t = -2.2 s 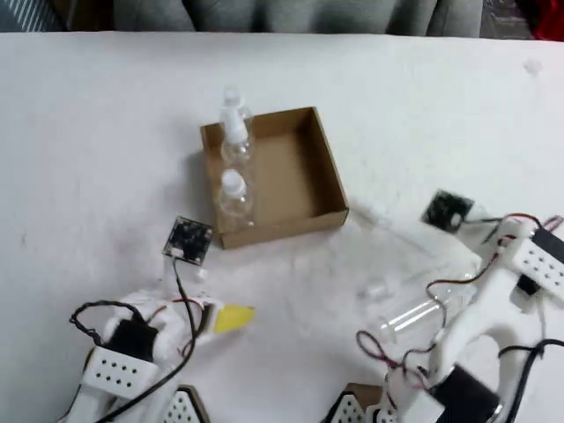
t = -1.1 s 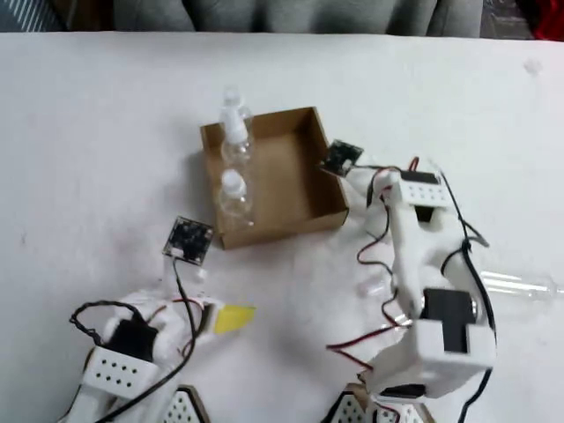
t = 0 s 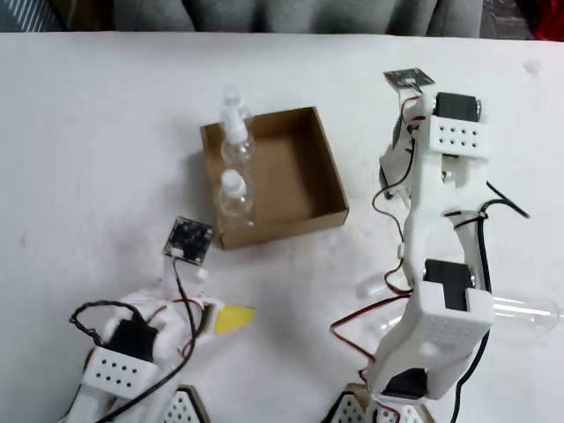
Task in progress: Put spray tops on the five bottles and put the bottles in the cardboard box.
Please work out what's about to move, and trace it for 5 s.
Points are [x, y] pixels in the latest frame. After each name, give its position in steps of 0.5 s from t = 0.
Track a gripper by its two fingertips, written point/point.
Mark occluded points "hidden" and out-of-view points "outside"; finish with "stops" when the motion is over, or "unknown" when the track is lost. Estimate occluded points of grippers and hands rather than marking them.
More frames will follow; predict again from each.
white spray top with tube: [393, 222] hidden hidden [236, 326] [233, 326] [233, 326] [231, 325] [214, 324] [170, 311] [148, 301] [148, 301]
left gripper: [256, 309]/[201, 319] [233, 295]/[178, 312] [170, 269]/[117, 300] [157, 265]/[103, 298] [194, 272]/[132, 292] [244, 302]/[183, 298] [245, 297]/[196, 294] [223, 293]/[197, 291] [182, 277]/[163, 277] [177, 268]/[136, 271] [184, 282]/[133, 284]
right gripper: [386, 198]/[397, 211] [349, 241]/[364, 240] [257, 320]/[271, 305] [228, 319]/[244, 299] [291, 297]/[316, 278] [355, 292]/[386, 282] [355, 287]/[386, 278] [370, 289]/[400, 284] [401, 292]/[431, 294] [421, 295]/[450, 301] [428, 298]/[456, 305]

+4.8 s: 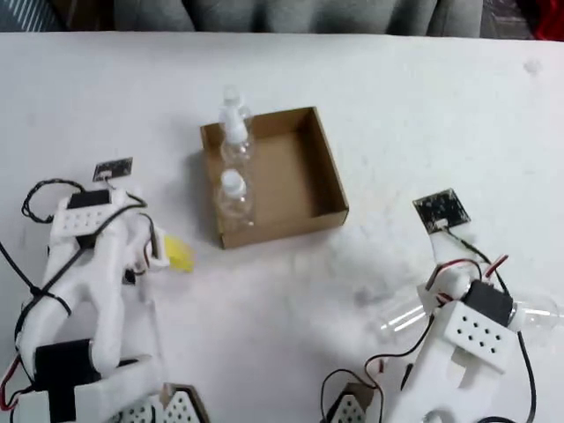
clear plastic bottle: [515, 311] [515, 311] [515, 311] [515, 311] [515, 311] [510, 301] [504, 297] [505, 295] hidden hidden hidden
clear plastic bottle: [421, 314] [421, 314] [421, 314] [421, 314] [421, 314] [418, 313] [407, 311] [421, 316] [417, 313] [413, 311] [411, 308]
white spray top with tube: [393, 286] [393, 286] [393, 286] [393, 286] [393, 286] [392, 286] [388, 279] [383, 266] stops
left gripper: [192, 269]/[132, 273] [175, 287]/[134, 288] [162, 282]/[137, 284] stops
right gripper: [426, 298]/[455, 305] [435, 300]/[463, 308] [451, 305]/[478, 317] [489, 291]/[518, 313] [516, 273]/[548, 308] [519, 266]/[551, 306] [523, 265]/[551, 304] [508, 258]/[540, 298] [500, 255]/[535, 293] [492, 252]/[529, 287] [482, 250]/[523, 281]

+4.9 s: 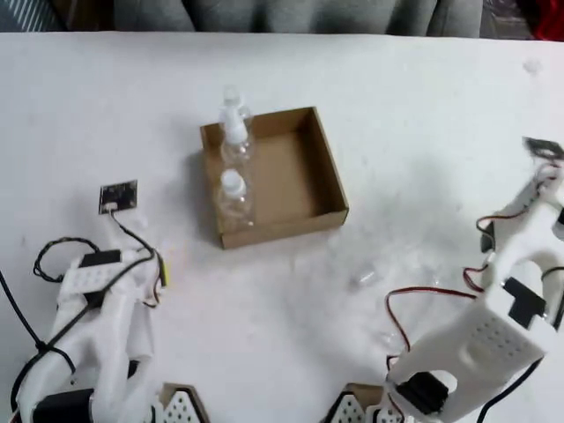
white spray top with tube: [144, 301] [144, 301] [144, 301] [144, 301] [144, 301] [144, 301] hidden hidden hidden hidden [26, 194]
clear plastic bottle: hidden hidden [483, 287] [484, 284] [487, 280] [490, 275] hidden hidden [371, 218] [301, 249] [251, 287]
left gripper: [162, 286]/[137, 286] [162, 286]/[137, 286] [162, 286]/[137, 286] [162, 286]/[137, 286] [162, 286]/[137, 286] [162, 286]/[137, 286] [151, 275]/[127, 277] [114, 248]/[92, 255] [64, 217]/[43, 229] [28, 194]/[15, 210] [1, 161]/[0, 179]
right gripper: [486, 249]/[525, 282] [470, 254]/[513, 276] [460, 272]/[500, 269] [460, 281]/[497, 264] [463, 279]/[501, 261] [466, 276]/[504, 258] [463, 254]/[505, 244] [420, 212]/[470, 209] [331, 195]/[388, 182] [259, 245]/[310, 211] [211, 292]/[245, 251]

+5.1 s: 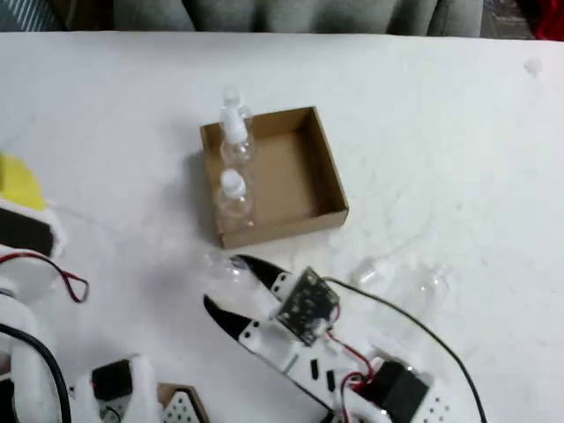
white spray top with tube: [26, 194] [42, 185] [59, 187] [79, 197] [81, 195] [115, 202] [137, 222] [150, 238] [159, 242] [175, 253] [182, 254]
clear plastic bottle: [245, 290] [236, 309] [231, 316] [231, 316] [231, 316] [231, 316] [231, 316] [231, 316] [231, 316] [231, 314] [231, 311]
left gripper: [2, 153]/[0, 172] [29, 143]/[9, 166] [52, 145]/[25, 171] [73, 157]/[46, 182] [75, 157]/[46, 182] [112, 164]/[85, 187] [139, 188]/[111, 208] [152, 208]/[122, 225] [164, 212]/[132, 226] [175, 220]/[144, 231] [183, 223]/[151, 232]
right gripper: [205, 296]/[236, 256] [195, 318]/[222, 276] [191, 327]/[215, 284] [189, 328]/[212, 285] [189, 328]/[212, 285] [189, 328]/[212, 285] [189, 328]/[212, 285] [189, 329]/[211, 286] [189, 329]/[211, 286] [191, 323]/[214, 281] [190, 318]/[215, 277]

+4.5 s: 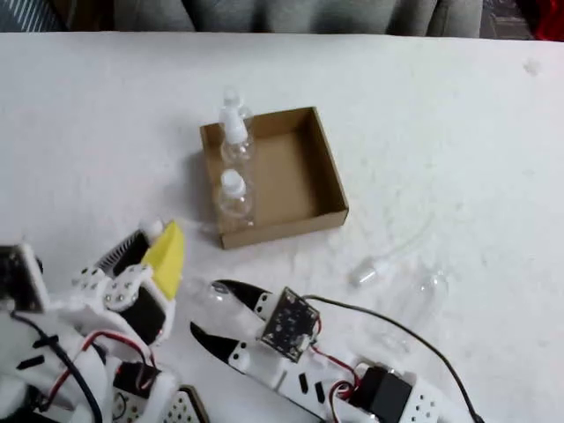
white spray top with tube: [175, 253] [182, 254] [189, 256] [195, 260] [198, 269] [204, 275] [217, 265] [234, 246] [251, 227] [238, 184] [201, 113]
clear plastic bottle: [231, 314] [231, 311] [231, 308] [232, 306] [234, 306] [235, 306] [242, 297] [254, 282] [266, 268] [256, 233] [223, 180]
left gripper: [175, 220]/[144, 231] [183, 223]/[151, 232] [191, 225]/[159, 233] [202, 230]/[164, 236] [218, 237]/[164, 242] [225, 248]/[172, 244] [212, 267]/[166, 256] [188, 290]/[145, 276] [165, 313]/[124, 297] [165, 262]/[155, 257] [232, 274]/[227, 268]
right gripper: [191, 323]/[214, 281] [190, 318]/[215, 277] [188, 313]/[217, 272] [188, 311]/[219, 269] [190, 312]/[221, 268] [191, 314]/[224, 268] [200, 301]/[235, 258] [212, 277]/[251, 239] [225, 253]/[268, 220] [211, 217]/[258, 180] [168, 160]/[220, 133]

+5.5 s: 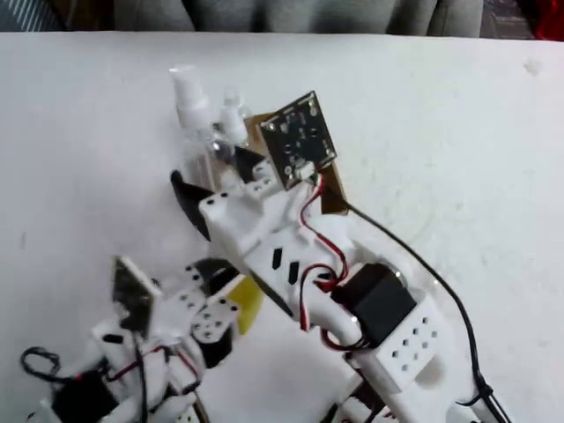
white spray top with tube: [197, 115] [225, 110] [246, 84] [252, 72] [262, 101] [270, 107] [264, 104] [264, 135] [297, 170] [328, 131] [325, 110]
clear plastic bottle: [221, 181] [235, 183] [238, 163] [233, 152] [251, 182] [274, 185] [275, 173] [267, 190] [272, 188] [309, 159] [314, 137]
left gripper: [260, 264]/[252, 259] [263, 242]/[254, 237] [255, 231]/[247, 227] [249, 224]/[242, 221] [251, 223]/[242, 219] [261, 227]/[254, 222] [274, 242]/[267, 237] [278, 235]/[267, 230] [265, 230]/[256, 226] [194, 212]/[186, 213] [113, 213]/[104, 216]
right gripper: [175, 171]/[224, 144] [198, 171]/[247, 146] [208, 143]/[260, 127] [207, 121]/[258, 118] [221, 159]/[269, 148] [239, 164]/[293, 146] [238, 147]/[295, 130] [230, 167]/[285, 150] [246, 174]/[294, 154] [286, 139]/[342, 131] [295, 130]/[341, 123]

